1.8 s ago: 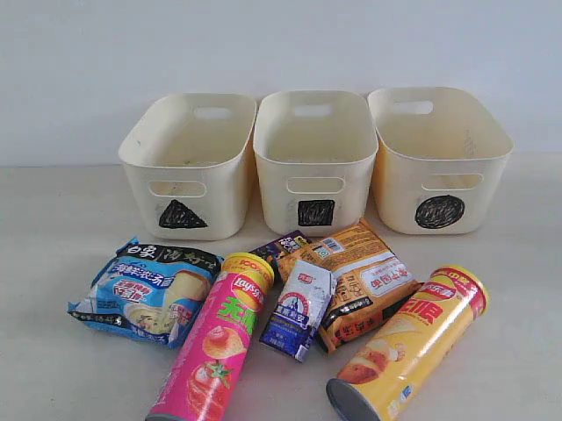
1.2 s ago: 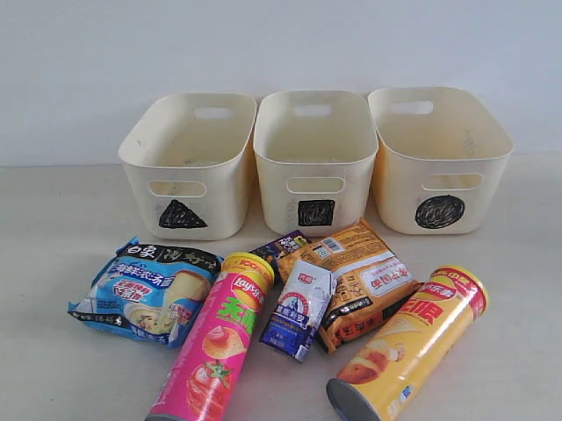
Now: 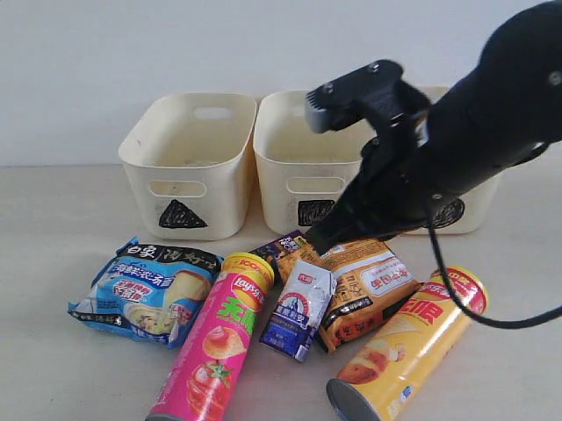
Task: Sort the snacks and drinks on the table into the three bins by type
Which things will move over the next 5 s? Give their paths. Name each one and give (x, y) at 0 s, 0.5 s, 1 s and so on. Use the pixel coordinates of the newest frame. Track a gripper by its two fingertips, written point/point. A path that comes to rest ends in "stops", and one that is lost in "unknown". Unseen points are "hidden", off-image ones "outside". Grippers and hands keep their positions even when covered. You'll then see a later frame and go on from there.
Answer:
blue and white milk carton: (299, 310) (299, 310) (299, 310) (298, 310) (297, 307) (295, 292) (315, 227) (367, 86) (342, 102) (323, 139) (320, 163)
robot's right gripper: (350, 231)/(351, 230) (323, 255)/(325, 254) (260, 319)/(331, 308) (264, 324)/(321, 322) (263, 331)/(318, 327) (280, 345)/(318, 340) (263, 255)/(308, 243) (353, 119)/(382, 103) (317, 137)/(340, 122) (311, 158)/(337, 139) (309, 155)/(341, 131)

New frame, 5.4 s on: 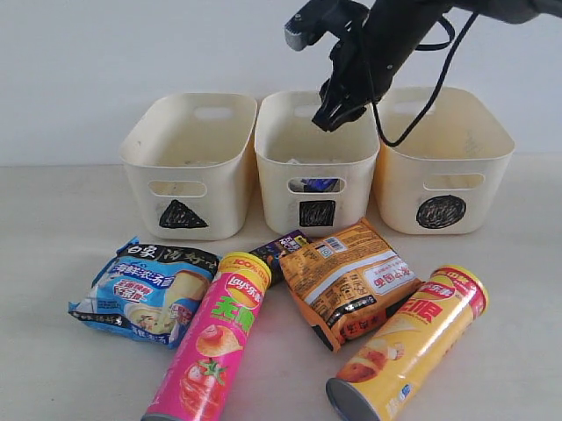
purple drink carton: (280, 257) (280, 257) (280, 257) (280, 258) (280, 258) (280, 251) (278, 223) (271, 156) (275, 113) (290, 126) (305, 154)
yellow chip can: (407, 346) (407, 346) (407, 346) (411, 348) (423, 355) (443, 369) (459, 379) (463, 382) (456, 377) (447, 372) (441, 367)
robot's right gripper: (325, 128)/(337, 113) (267, 214)/(266, 198) (282, 279)/(267, 234) (275, 282)/(260, 239) (278, 288)/(260, 247) (274, 278)/(261, 248) (267, 234)/(261, 203) (251, 181)/(253, 149) (251, 88)/(273, 59) (262, 108)/(288, 85) (307, 105)/(337, 97)

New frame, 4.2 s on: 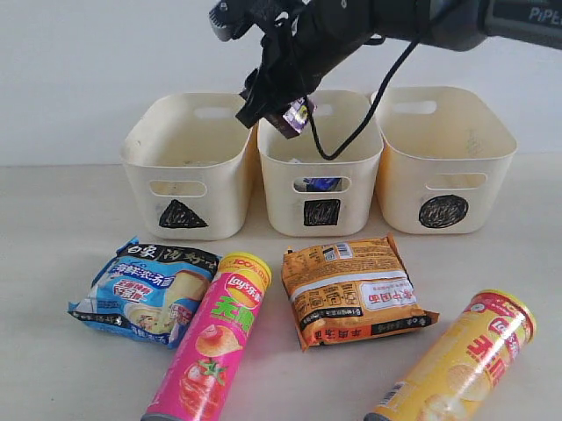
purple drink carton: (281, 109) (296, 137) (310, 165) (322, 188) stops
orange noodle packet: (352, 292) (352, 292) (352, 292) (352, 292) (352, 292) (352, 292) (352, 292) (351, 292) (345, 292) (343, 272) (355, 240)
yellow chip can: (451, 375) (445, 370) (438, 366) (433, 362) (433, 362) (433, 362) (433, 362) (433, 362) (427, 358) (432, 362) (439, 366)
robot's right gripper: (255, 107)/(279, 81) (276, 123)/(304, 105) (305, 114)/(340, 106) (313, 108)/(358, 95) (366, 146)/(414, 114) (387, 219)/(436, 208) (382, 260)/(428, 259) (359, 270)/(414, 275) (325, 285)/(370, 284) (337, 244)/(360, 243) (340, 221)/(360, 219)

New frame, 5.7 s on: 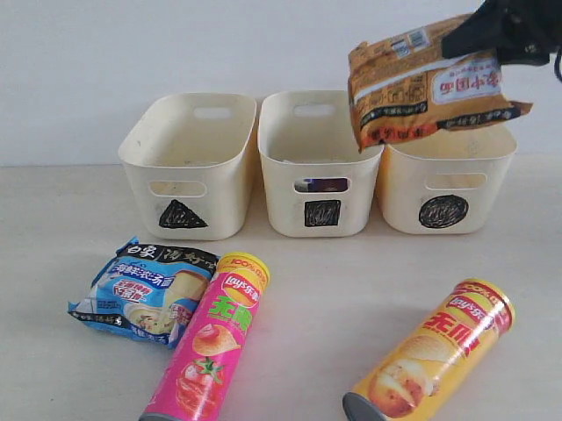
orange noodle packet: (431, 82) (451, 89) (447, 151) (442, 175) stops
blue noodle packet: (147, 293) (147, 293) (147, 293) (147, 293) (147, 293) (147, 293) (147, 293) (147, 293) (147, 293) (147, 293) (151, 279)
yellow chip can: (429, 360) (388, 331) (343, 299) (332, 291) (347, 302) (375, 324) (393, 336) (377, 325) (354, 308) (341, 297) (354, 308)
robot's right gripper: (445, 44)/(463, 55) (465, 65)/(483, 73) (435, 92)/(479, 101) (449, 52)/(479, 52) (407, 79)/(407, 79) (267, 166)/(267, 166) (135, 254)/(135, 254) (165, 272)/(165, 272) (68, 341)/(98, 258) (86, 362)/(112, 287) (111, 346)/(142, 282)

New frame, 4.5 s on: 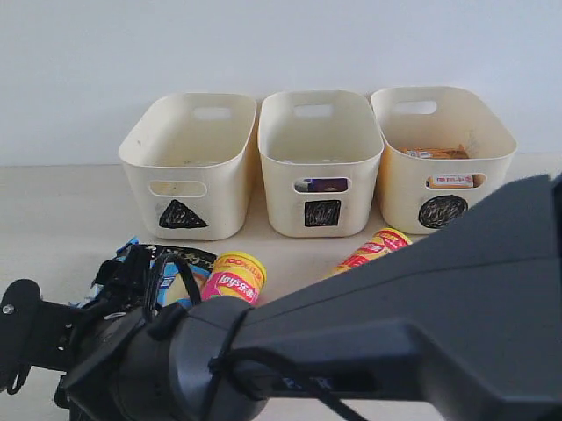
blue noodle packet: (147, 293) (151, 279) (142, 270) (125, 234) (223, 135) (350, 71) (409, 113) (420, 147) stops
pink chip can: (204, 343) (211, 344) (215, 345) (198, 342) (165, 337) (129, 332) (115, 330) (140, 334) (174, 339) (187, 340) (168, 338)
yellow chip can: (341, 297) (354, 308) (369, 320) (384, 330) (381, 328) (367, 317) (358, 310) (358, 310) (362, 313) (369, 318) (378, 325)
robot's right gripper: (86, 362)/(112, 287) (111, 346)/(142, 282) (148, 282)/(152, 272) (81, 244)/(84, 238) (207, 144)/(210, 138) (370, 70)/(373, 65) (407, 105)/(419, 95) (424, 39)/(446, 29) (384, 114)/(384, 114) outside outside

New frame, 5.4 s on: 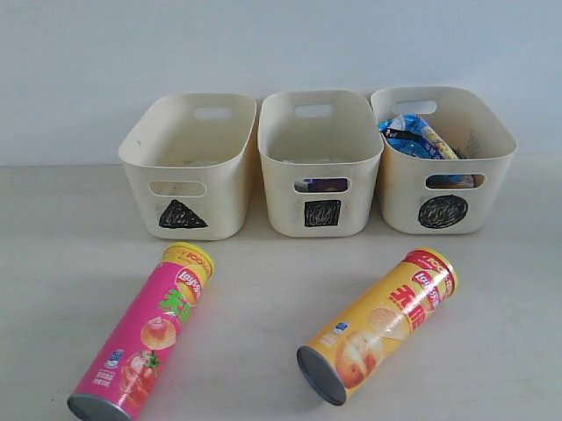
pink chip can: (143, 333) (128, 331) (145, 334) (168, 338) (173, 338) (162, 337) (145, 334) (127, 332) (137, 333) (152, 335) (156, 335)
robot's left gripper: outside outside outside outside outside outside outside outside outside outside/(3, 196) (126, 261)/(133, 265)

